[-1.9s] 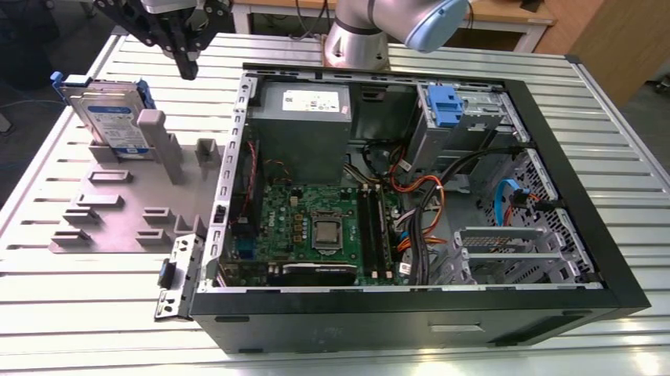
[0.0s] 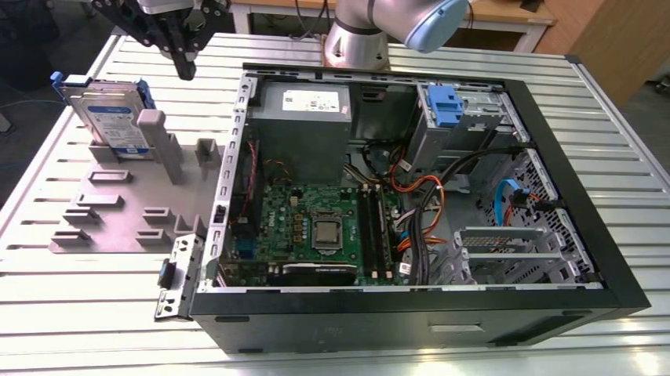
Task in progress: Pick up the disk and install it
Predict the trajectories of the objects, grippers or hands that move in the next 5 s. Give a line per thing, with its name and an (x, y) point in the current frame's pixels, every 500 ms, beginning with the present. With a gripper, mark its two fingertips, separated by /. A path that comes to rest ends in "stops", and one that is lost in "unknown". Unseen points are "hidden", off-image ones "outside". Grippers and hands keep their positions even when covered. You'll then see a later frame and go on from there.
gripper: (193, 76)/(192, 76) (187, 75)/(187, 75) (181, 74)/(181, 74) (174, 74)/(174, 74) (167, 74)/(166, 74) (160, 74)/(159, 74) (149, 74)/(149, 74) (146, 74)/(145, 74) (145, 74)/(144, 74) (142, 74)/(141, 74) (138, 74)/(137, 74)

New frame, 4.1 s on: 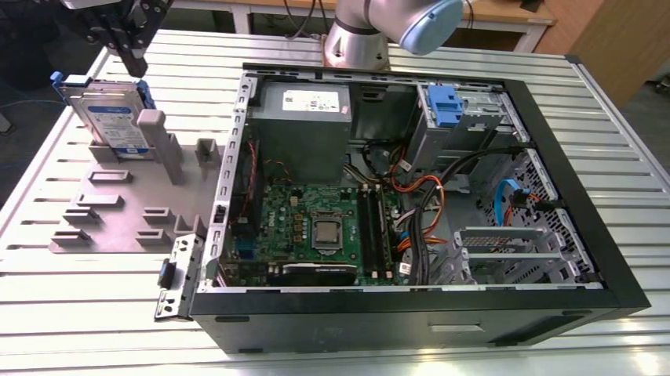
gripper: (144, 74)/(144, 74) (141, 74)/(140, 74) (137, 74)/(137, 74) (133, 74)/(133, 74) (130, 74)/(129, 74) (127, 74)/(126, 73) (124, 73)/(123, 73) (122, 73)/(122, 73) stops

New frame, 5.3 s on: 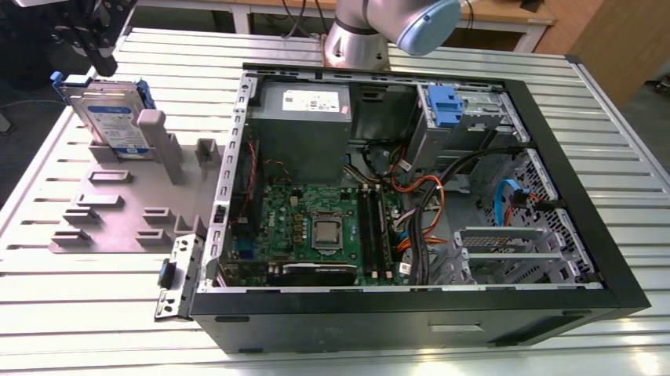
gripper: (114, 73)/(114, 73) (113, 73)/(112, 73) (113, 73)/(112, 73) (113, 73)/(112, 73) (106, 70)/(106, 70) (97, 66)/(97, 66) (93, 66)/(93, 66) (93, 66)/(93, 66) (91, 66)/(91, 66) stops

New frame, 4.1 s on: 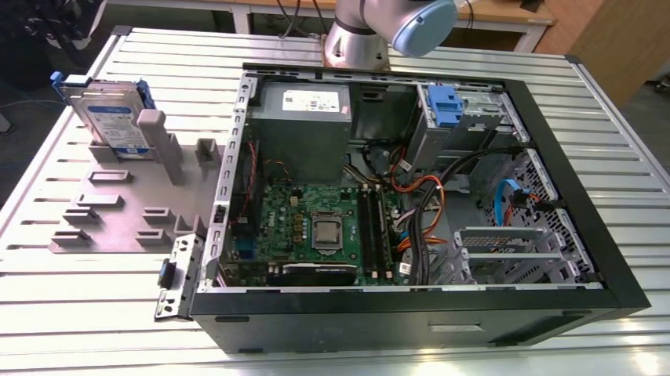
gripper: (90, 66)/(90, 66) (87, 65)/(86, 65) (86, 65)/(86, 65) (86, 65)/(86, 65) (86, 64)/(85, 64) (80, 62)/(80, 62) (75, 62)/(74, 62) (71, 62)/(70, 62) stops

